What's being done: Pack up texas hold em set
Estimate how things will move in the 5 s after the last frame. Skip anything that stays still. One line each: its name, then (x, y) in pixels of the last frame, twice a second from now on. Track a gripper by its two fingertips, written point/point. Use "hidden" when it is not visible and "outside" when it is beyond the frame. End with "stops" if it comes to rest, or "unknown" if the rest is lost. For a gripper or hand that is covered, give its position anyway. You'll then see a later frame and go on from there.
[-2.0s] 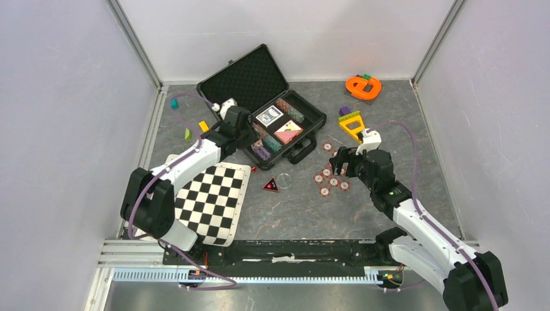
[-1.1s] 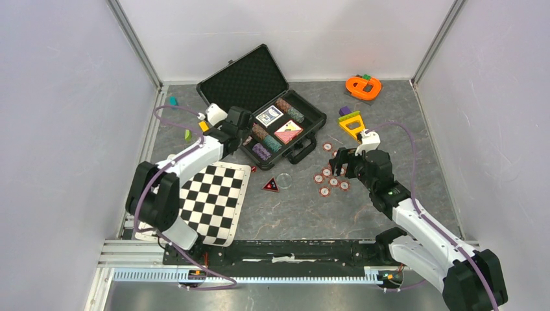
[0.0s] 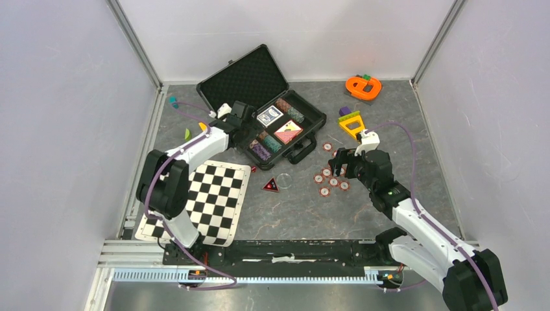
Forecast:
grey chip stack: hidden hidden hidden hidden hidden hidden (195, 150) (195, 150) (201, 152) (246, 149) (250, 163)
robot's left gripper: (247, 146)/(261, 131) (245, 135)/(248, 132) (242, 123)/(242, 123) (244, 127)/(244, 127) (249, 131)/(249, 131) (201, 134)/(224, 126) (181, 158)/(193, 138) (191, 157)/(196, 144) (199, 155)/(203, 147) (253, 135)/(257, 130) (271, 129)/(273, 127)
robot's right gripper: (330, 160)/(351, 158) (330, 160)/(350, 158) (330, 161)/(350, 158) (329, 162)/(350, 159) (328, 163)/(348, 160) (327, 163)/(348, 160) (326, 164)/(346, 161) (326, 166)/(346, 162) (324, 169)/(343, 165) (323, 167)/(343, 163) (309, 163)/(325, 156)

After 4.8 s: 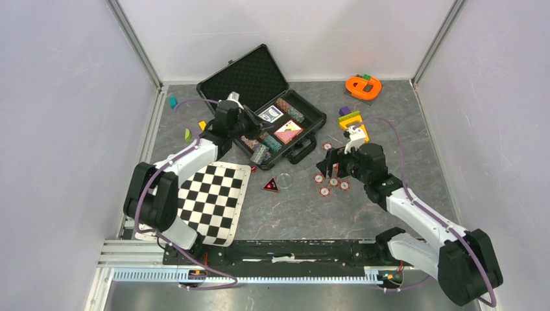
grey chip stack: (260, 154) (233, 179) (228, 186) (229, 187) (231, 187) (243, 185) (255, 182) (257, 183) hidden hidden hidden
robot's left gripper: (272, 125)/(272, 125) (240, 137)/(259, 129) (211, 185)/(229, 174) (213, 193)/(233, 181) (220, 190)/(239, 178) (240, 188)/(253, 180) (235, 175)/(250, 169) (201, 184)/(213, 174) (200, 185)/(213, 176) (202, 184)/(214, 175) (207, 181)/(220, 174)
robot's right gripper: (317, 164)/(335, 159) (297, 167)/(314, 158) (301, 171)/(318, 164) (305, 173)/(322, 165) (306, 172)/(323, 165) (304, 174)/(321, 167) (280, 184)/(296, 177) (254, 178)/(270, 173) (251, 180)/(263, 177) (251, 184)/(260, 180) (275, 130)/(283, 126)

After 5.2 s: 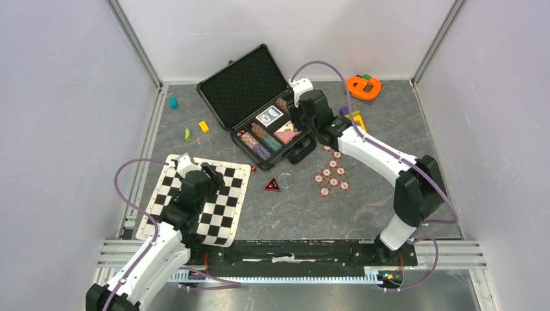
robot's left gripper: (208, 181)/(220, 174) (209, 180)/(221, 174) (211, 180)/(223, 174) (211, 180)/(223, 174) (213, 179)/(225, 174) (215, 179)/(227, 174) (215, 179)/(227, 174) (221, 179)/(234, 175) (229, 180)/(242, 178) (246, 175)/(257, 177) (250, 166)/(260, 168)
robot's right gripper: (292, 119)/(301, 115) (300, 106)/(307, 101) (291, 97)/(297, 92) (289, 95)/(300, 87) (290, 76)/(301, 70) (290, 86)/(299, 81) (292, 93)/(303, 87) (299, 104)/(311, 98) (309, 127)/(323, 123) (310, 151)/(323, 147) (301, 163)/(314, 157)

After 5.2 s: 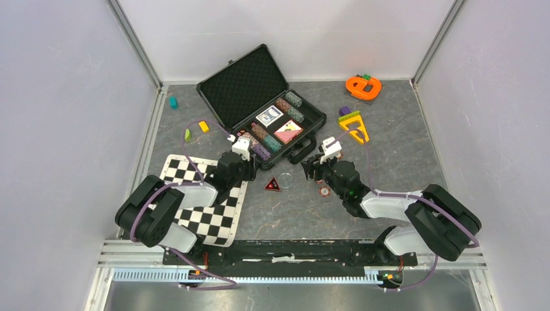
checkerboard mat: (196, 201) (196, 201) (198, 200) (204, 199) (208, 200) (210, 200) (211, 200) (202, 198) (198, 197) stops
robot's left gripper: (248, 163)/(258, 166) (251, 164)/(256, 166) (245, 156)/(250, 156) (247, 157)/(252, 157) (260, 165)/(264, 165) (254, 161)/(265, 158) (227, 178)/(236, 172) (214, 177)/(219, 169) (208, 172)/(216, 162) (213, 170)/(223, 161) (222, 173)/(233, 168)
robot's right gripper: (301, 161)/(314, 155) (304, 159)/(317, 154) (306, 161)/(320, 155) (304, 163)/(317, 157) (301, 166)/(314, 159) (299, 167)/(311, 160) (276, 176)/(285, 170) (265, 177)/(274, 171) (267, 175)/(274, 171) (273, 172)/(276, 171) (295, 145)/(299, 144)

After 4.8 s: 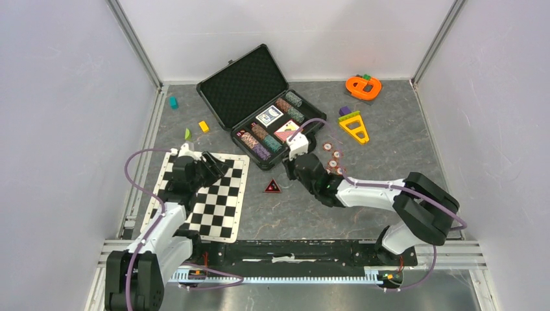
grey chip stack: (294, 99) (294, 99) (294, 99) (294, 99) (294, 99) (294, 99) (296, 102) (300, 109) (302, 113) stops
red die: hidden hidden hidden hidden hidden (304, 107) (306, 111) (308, 119) (309, 124) stops
robot's left gripper: (218, 172)/(229, 165) (223, 172)/(234, 167) (224, 171)/(236, 166) (226, 172)/(237, 167) (226, 172)/(237, 167) (226, 172)/(237, 167) (228, 173)/(240, 168) (243, 178)/(256, 177) (248, 178)/(263, 180) (247, 177)/(262, 179) (233, 167)/(250, 168)
robot's right gripper: (285, 159)/(288, 158) (291, 125)/(295, 124) (298, 107)/(302, 107) (302, 101)/(312, 100) (311, 104)/(324, 104) (319, 107)/(327, 106) (320, 121)/(326, 120) (315, 136)/(327, 133) (300, 168)/(320, 160) (292, 197)/(307, 183) (280, 194)/(294, 180)

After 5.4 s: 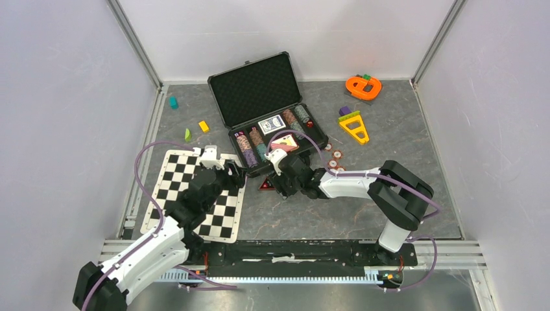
red triangular marker: (266, 185) (267, 185) (267, 185) (267, 185) (267, 185) hidden hidden hidden hidden hidden (284, 128)
robot's left gripper: (229, 168)/(246, 168) (229, 170)/(246, 170) (229, 172)/(246, 172) (229, 172)/(246, 172) (216, 170)/(234, 167) (199, 173)/(219, 164) stops
robot's right gripper: (279, 189)/(289, 180) (283, 177)/(294, 167) (266, 138)/(278, 130) (265, 155)/(283, 142) (269, 190)/(287, 176) (262, 194)/(280, 181) (254, 189)/(272, 178) (261, 188)/(274, 180) (265, 178)/(279, 170) (271, 127)/(289, 120) (304, 133)/(327, 126)

